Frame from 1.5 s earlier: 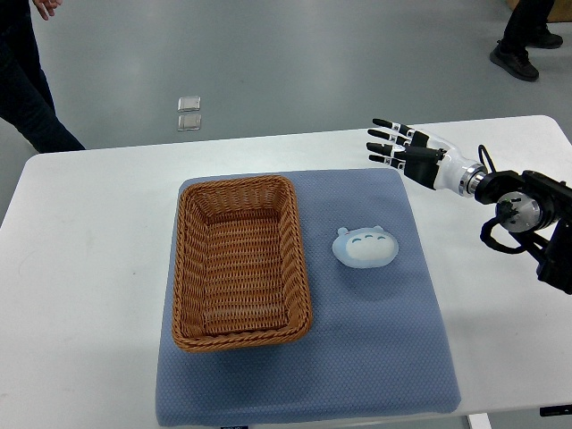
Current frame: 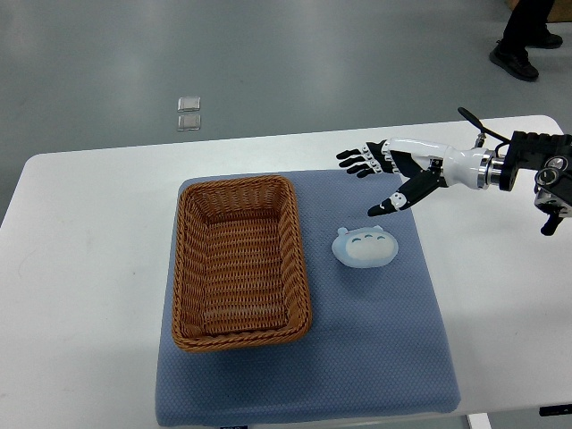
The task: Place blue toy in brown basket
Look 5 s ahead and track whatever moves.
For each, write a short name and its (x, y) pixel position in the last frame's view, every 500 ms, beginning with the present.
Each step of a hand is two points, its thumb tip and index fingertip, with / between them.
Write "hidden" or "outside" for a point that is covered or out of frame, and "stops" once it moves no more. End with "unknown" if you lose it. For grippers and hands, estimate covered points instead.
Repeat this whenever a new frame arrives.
light blue plush toy: (366, 248) (366, 248) (366, 248) (347, 237) (317, 218) (286, 198) (224, 220) (220, 245) (222, 262) stops
white and black robot hand: (369, 213)/(357, 175) (369, 249)/(334, 202) (370, 273)/(330, 222) (352, 264)/(318, 217) (320, 237)/(293, 198) (289, 211)/(268, 179) (226, 230)/(204, 204) (224, 262)/(193, 234) (253, 245)/(218, 195) (305, 159)/(303, 140) (366, 142)/(357, 148)

